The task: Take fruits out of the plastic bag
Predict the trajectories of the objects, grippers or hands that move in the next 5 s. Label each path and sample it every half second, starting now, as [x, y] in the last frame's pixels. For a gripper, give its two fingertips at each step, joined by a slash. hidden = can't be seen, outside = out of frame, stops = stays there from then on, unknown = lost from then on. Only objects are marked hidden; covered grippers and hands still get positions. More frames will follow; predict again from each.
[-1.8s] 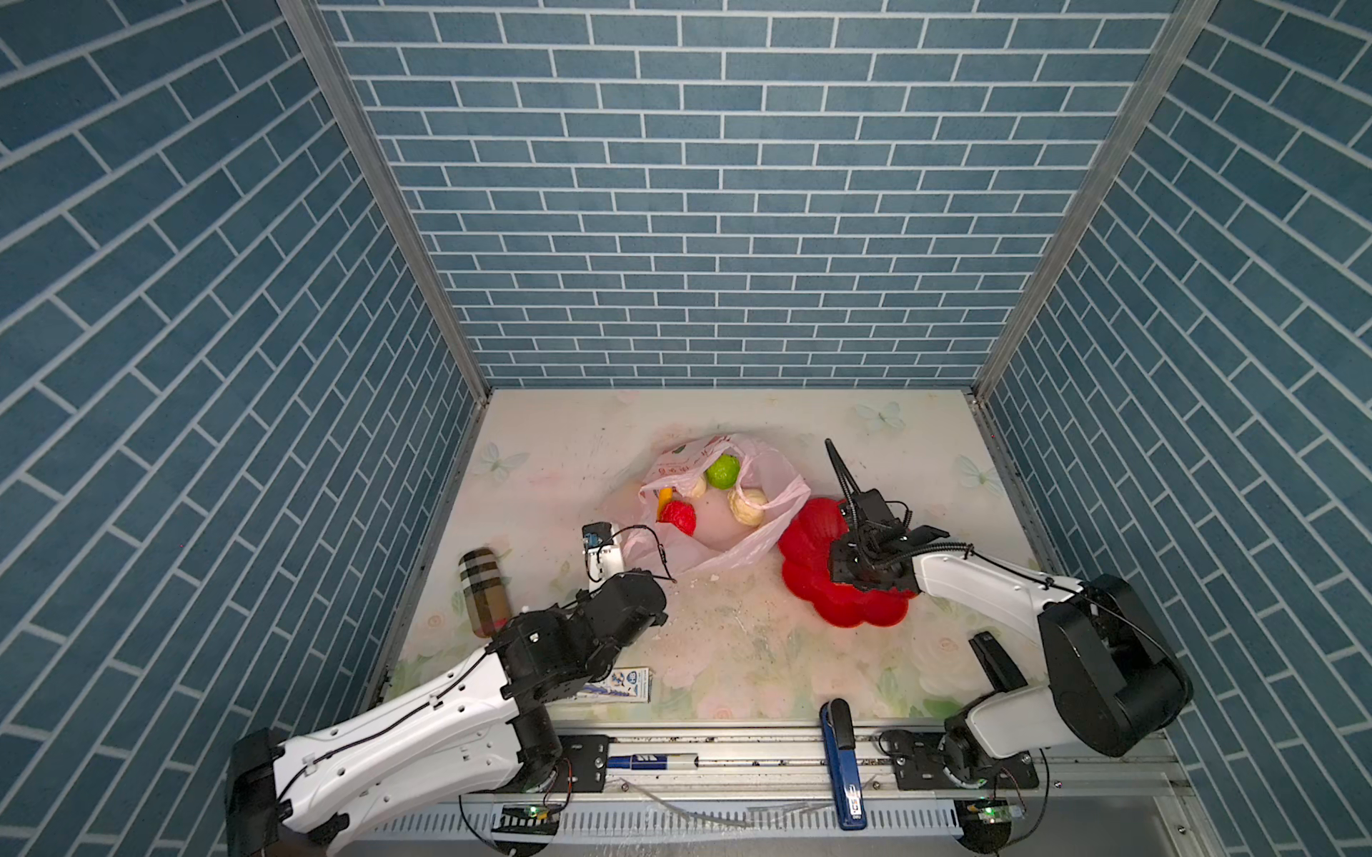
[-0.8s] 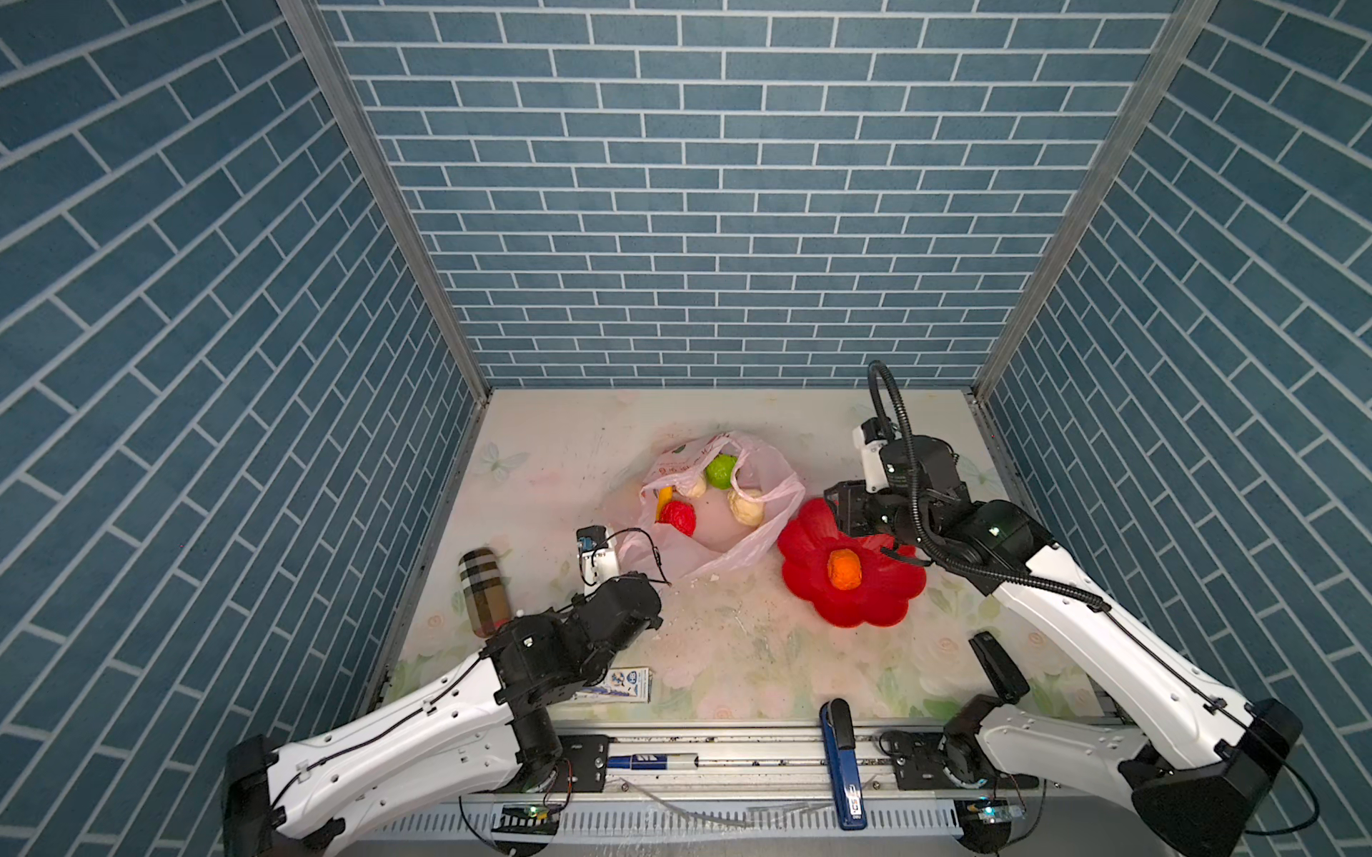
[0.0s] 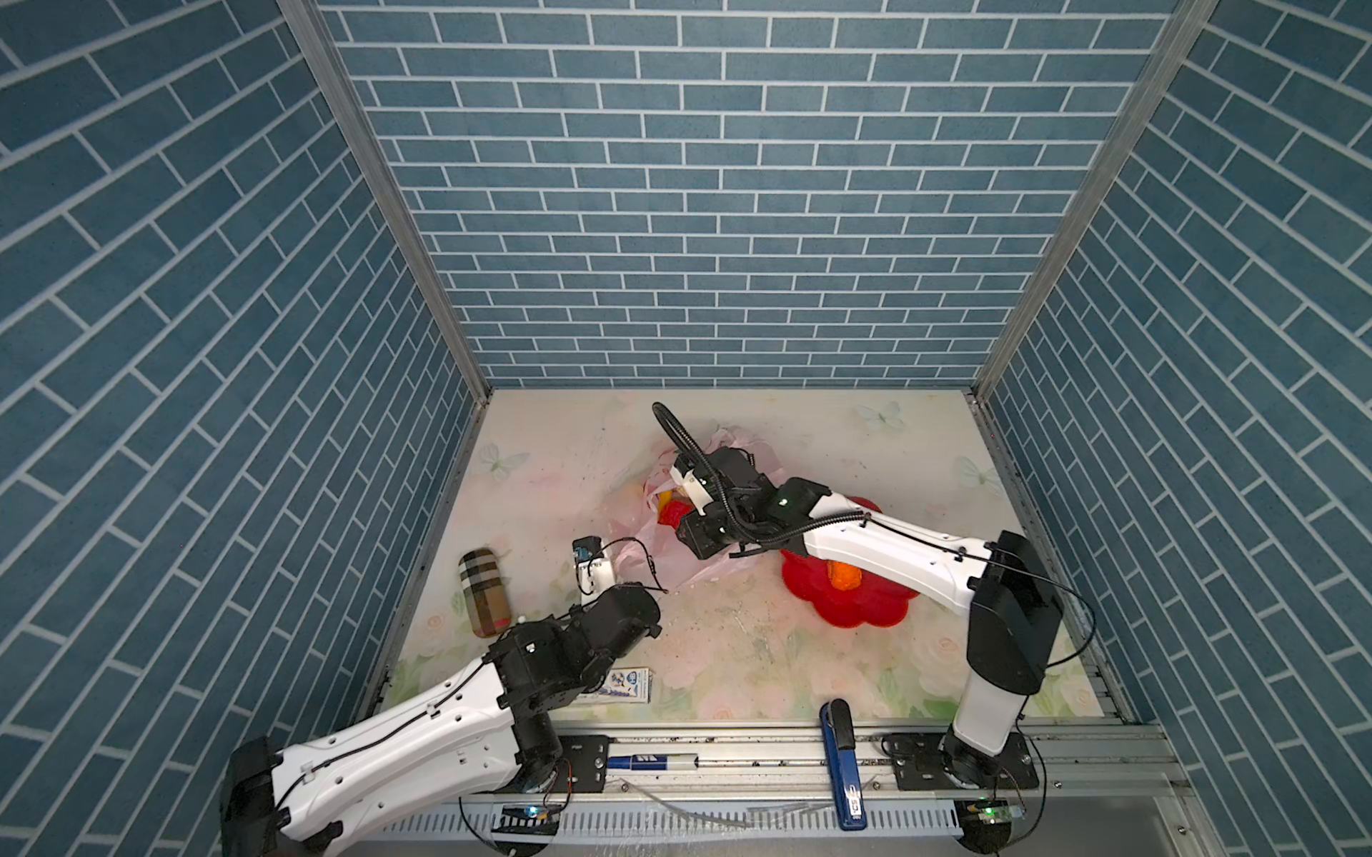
red apple: [675, 516] [677, 518] [679, 519] [683, 520] [686, 520] [693, 520] [770, 494] [858, 501] [881, 546] [876, 562] [871, 567]
robot's right gripper: [678, 533]/[694, 524] [673, 517]/[700, 509] [661, 511]/[691, 506] [664, 509]/[691, 507] [668, 505]/[694, 501] [673, 518]/[699, 509] [747, 482]/[776, 471] [845, 498]/[878, 496] [866, 539]/[898, 542] [862, 553]/[893, 557] [857, 557]/[887, 561]

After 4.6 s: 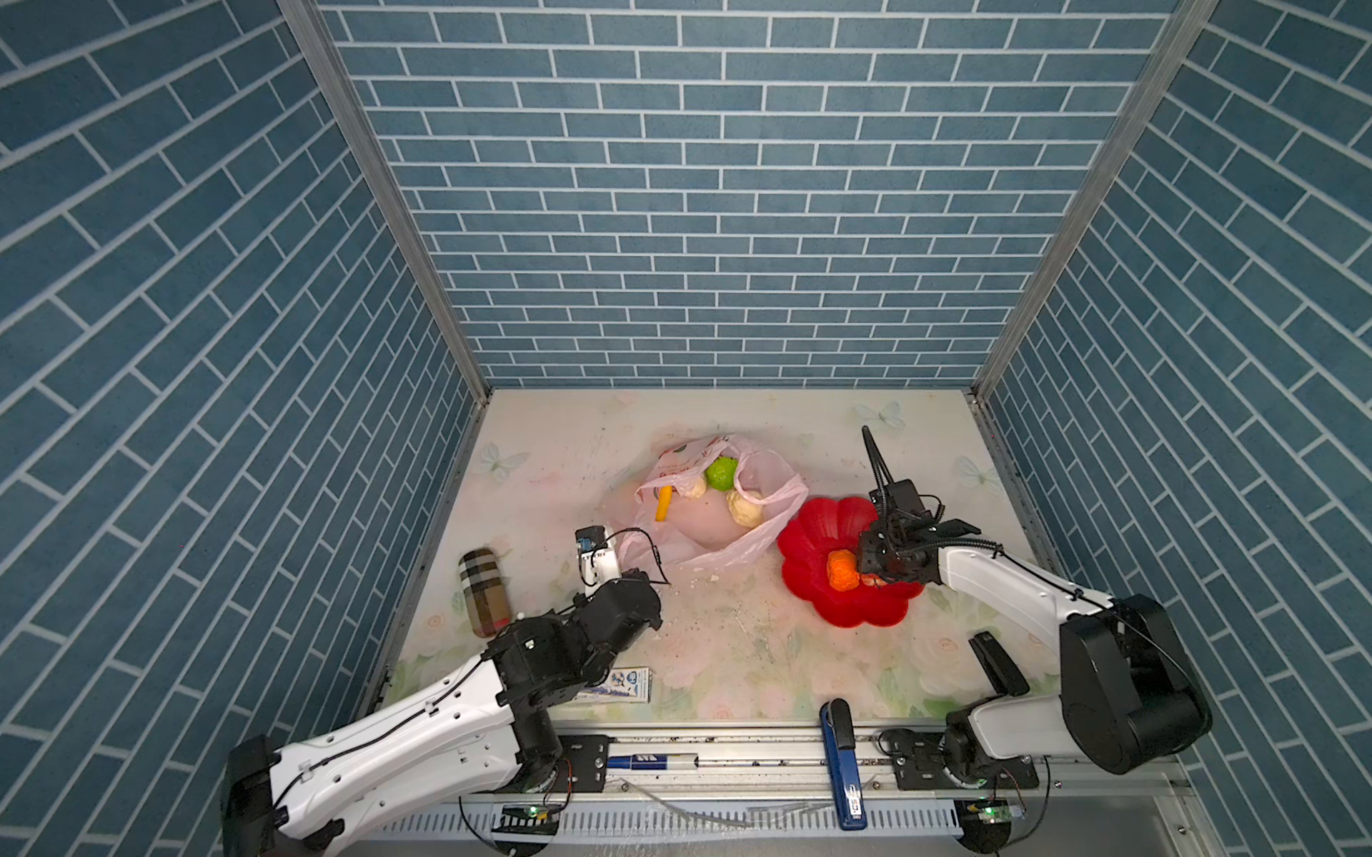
robot's right gripper: [861, 556]/[891, 561] [857, 556]/[886, 561] [857, 556]/[893, 561] [850, 507]/[886, 509] [727, 489]/[751, 474] [688, 512]/[701, 505] [710, 571]/[722, 566] [716, 563]/[731, 557] [706, 509]/[728, 503] [680, 491]/[709, 485] [673, 487]/[704, 480]

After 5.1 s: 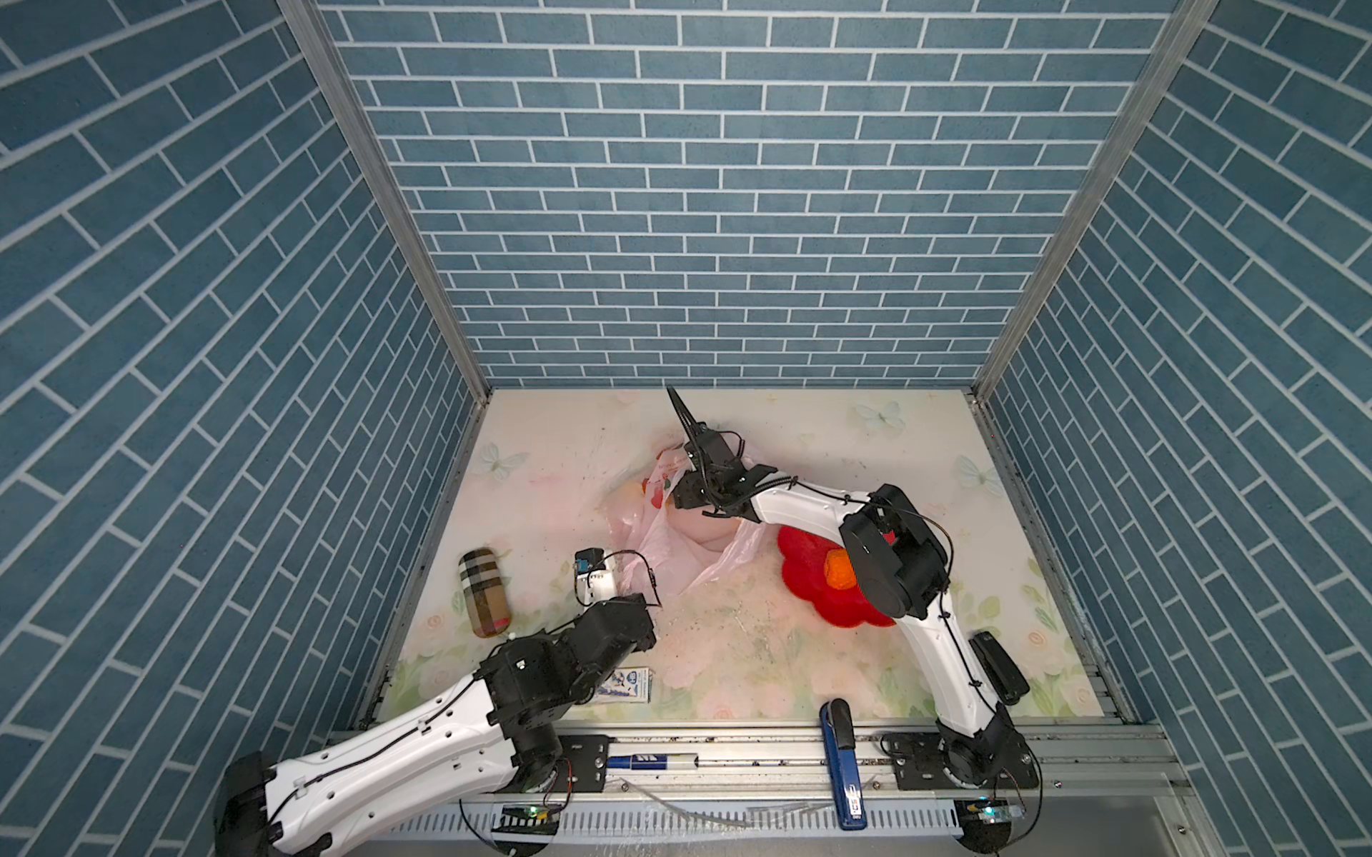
pale pear: hidden hidden hidden [686, 495] [698, 493] [709, 491] [778, 481] [850, 485] [862, 523] [851, 523] [846, 528]
robot's left gripper: [642, 598]/[643, 598] [639, 599]/[640, 599] [635, 595]/[636, 595] [644, 578]/[645, 577] [637, 566]/[638, 566] stops
robot's right gripper: [672, 485]/[703, 479] [674, 480]/[699, 476] [676, 488]/[699, 484] [672, 513]/[696, 505] [691, 531]/[715, 521] [707, 519]/[731, 508] [768, 474]/[794, 465] [843, 506]/[871, 504] [854, 541]/[882, 542] [844, 537]/[871, 539] [837, 542]/[863, 542]

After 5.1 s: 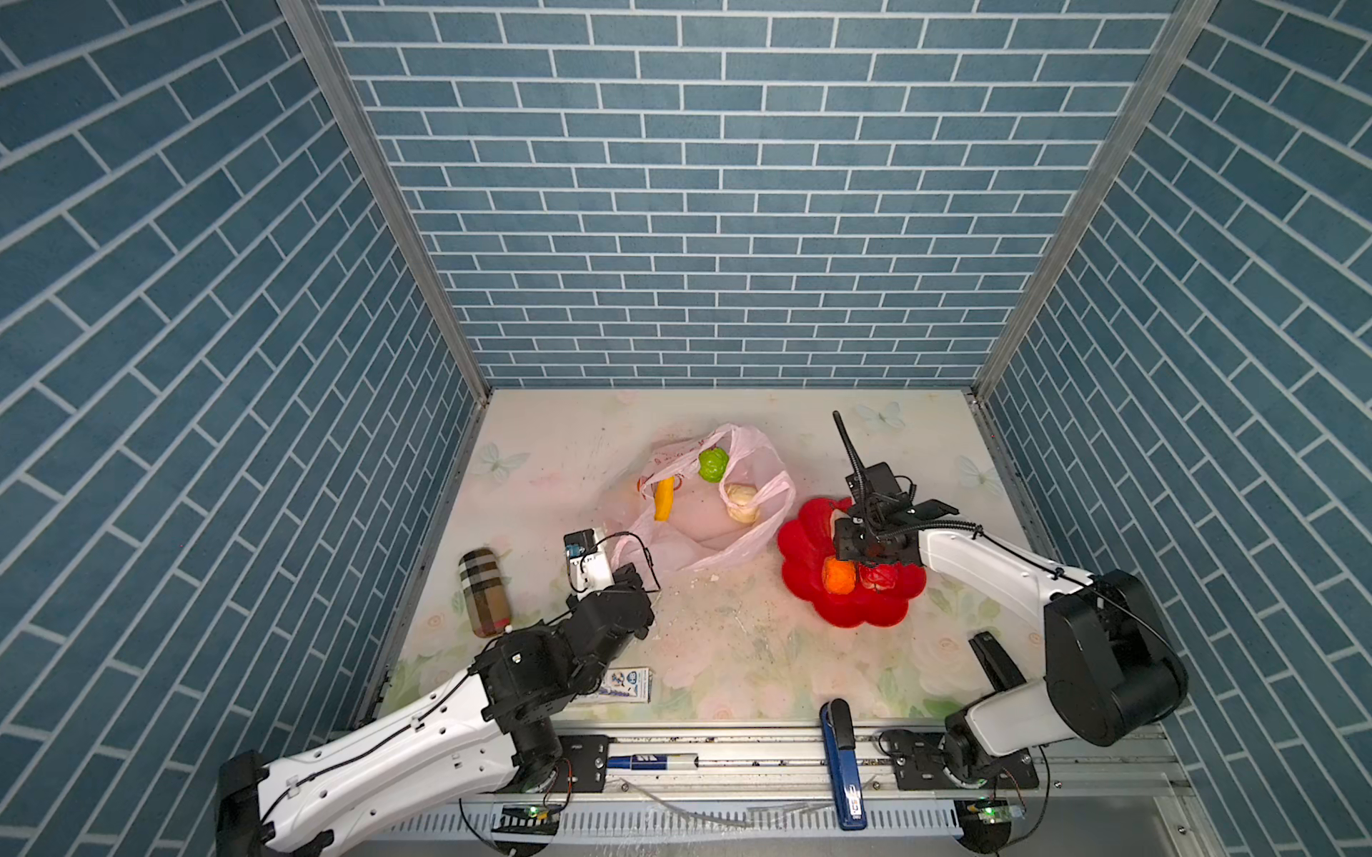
robot's left gripper: [633, 567]/[634, 567] [632, 567]/[633, 567] [630, 569]/[631, 569] [629, 570]/[630, 570] [628, 569]/[629, 569] [635, 568]/[636, 568] [640, 567]/[641, 567] [636, 566]/[637, 566] [633, 571]/[634, 571] [631, 586]/[632, 586] [626, 600]/[627, 599]
robot's right gripper: [836, 543]/[862, 544] [834, 544]/[860, 545] [832, 545]/[857, 545] [829, 545]/[860, 545] [830, 543]/[863, 544] [814, 486]/[844, 482] [695, 483]/[720, 470] [674, 514]/[693, 505] [701, 499]/[720, 493] [688, 491]/[712, 484] [677, 489]/[700, 483]

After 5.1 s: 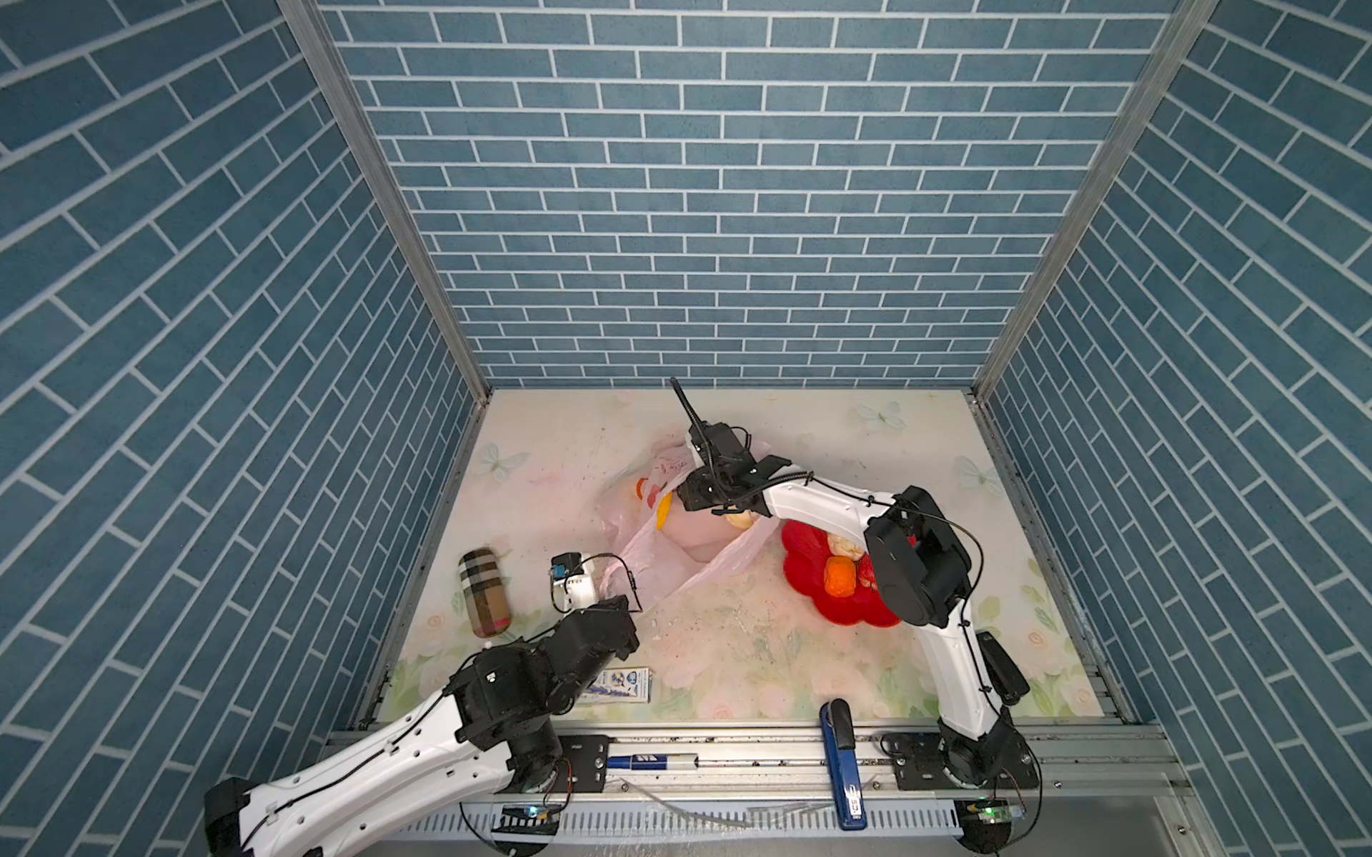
yellow banana: [667, 503] [665, 505] [663, 509] [672, 508] [685, 505] [699, 510] [695, 510] [701, 514] [714, 526] [726, 538] [734, 529]
robot's left gripper: [626, 600]/[627, 600] [627, 604]/[628, 604] [627, 605]/[628, 605] [627, 606]/[628, 606] [627, 595]/[628, 595] [632, 573]/[633, 573] [624, 575]/[625, 575] [637, 573]/[638, 573] [636, 567]/[637, 567] stops
robot's right gripper: [676, 492]/[698, 487] [662, 502]/[682, 500] [650, 501]/[669, 499] [649, 499]/[662, 499] [660, 493]/[671, 492] [682, 490]/[694, 488] [687, 483]/[698, 481] [690, 493]/[702, 490] [699, 518]/[710, 514] [713, 531]/[723, 527] [718, 531]/[728, 526]

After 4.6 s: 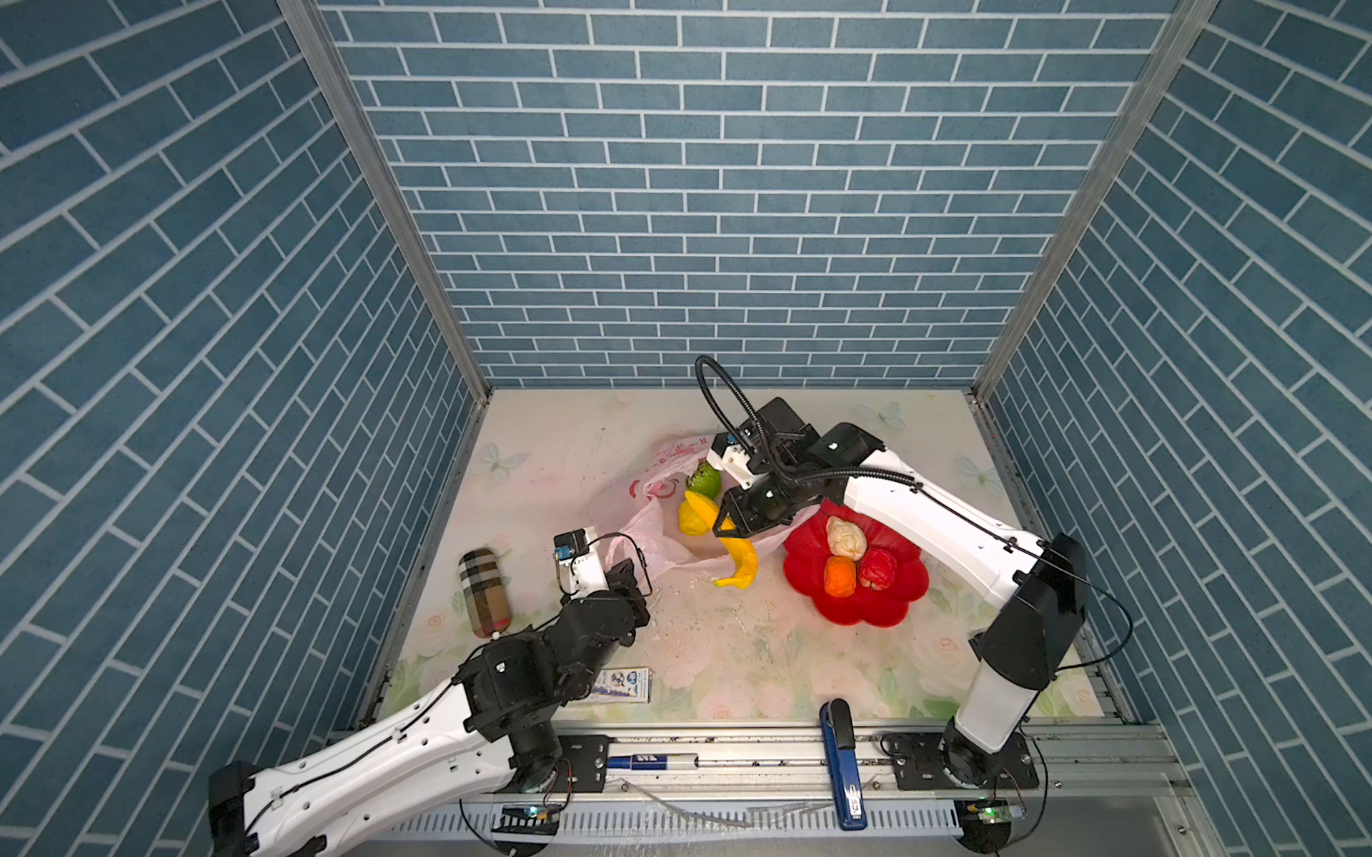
yellow banana: [729, 540] [735, 526] [779, 532] [848, 552] [893, 568] [894, 575] stops
robot's right gripper: [715, 533]/[726, 528] [717, 527]/[727, 522] [773, 463]/[784, 460] [866, 511]/[880, 510] [894, 547]/[908, 548] [899, 558]/[914, 559] [897, 561]/[912, 562] [894, 564]/[910, 565] [892, 565]/[911, 566] [894, 559]/[920, 561] [851, 501]/[880, 499]

